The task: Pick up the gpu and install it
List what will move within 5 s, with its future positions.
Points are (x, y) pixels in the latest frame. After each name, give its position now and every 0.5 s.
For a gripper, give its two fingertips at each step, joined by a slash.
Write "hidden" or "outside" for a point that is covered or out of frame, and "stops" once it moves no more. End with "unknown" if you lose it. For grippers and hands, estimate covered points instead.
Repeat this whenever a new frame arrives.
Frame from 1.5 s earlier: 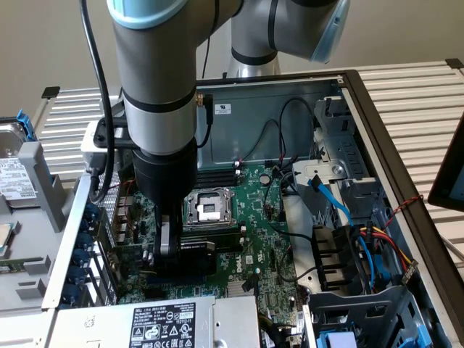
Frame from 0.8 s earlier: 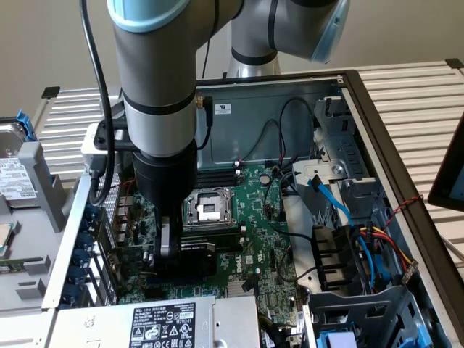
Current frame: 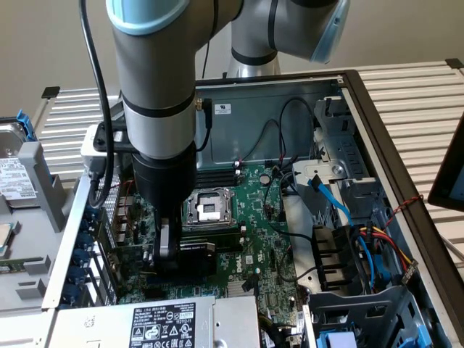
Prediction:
gripper: (188, 271)/(185, 283) (187, 260)/(183, 280) (183, 246)/(179, 265) (180, 240)/(176, 259) (180, 240)/(176, 259) (180, 240)/(176, 259) (179, 243)/(176, 257) (174, 250)/(174, 250) (170, 252)/(169, 252) stops

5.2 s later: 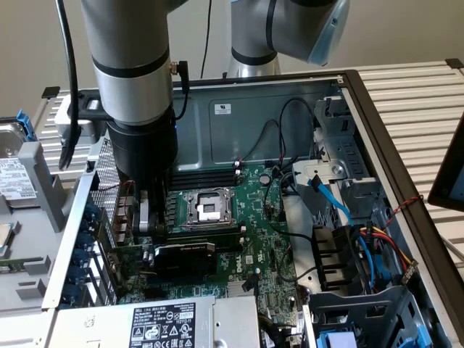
gripper: (169, 255)/(169, 255) (169, 255)/(169, 255) (169, 255)/(168, 255) (168, 255)/(168, 256) (168, 256)/(168, 256) (168, 257)/(168, 258) (168, 258)/(168, 259) (168, 259)/(168, 259) (168, 259)/(168, 259) (166, 251)/(166, 251) (168, 238)/(168, 239)

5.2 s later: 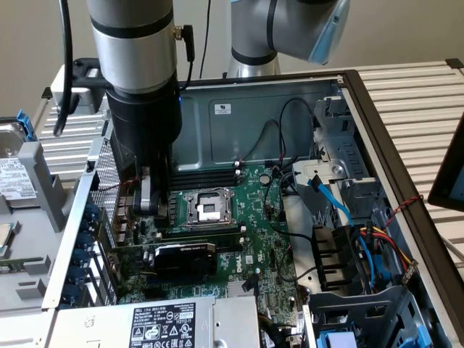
gripper: (170, 236)/(170, 236) (180, 233)/(180, 234) (193, 232)/(193, 233) (193, 237)/(193, 238) (193, 242)/(193, 242) (195, 248)/(195, 248) (194, 254)/(194, 254) (195, 258)/(195, 258) (193, 251)/(193, 252) (186, 242)/(186, 243) (177, 243)/(177, 243)

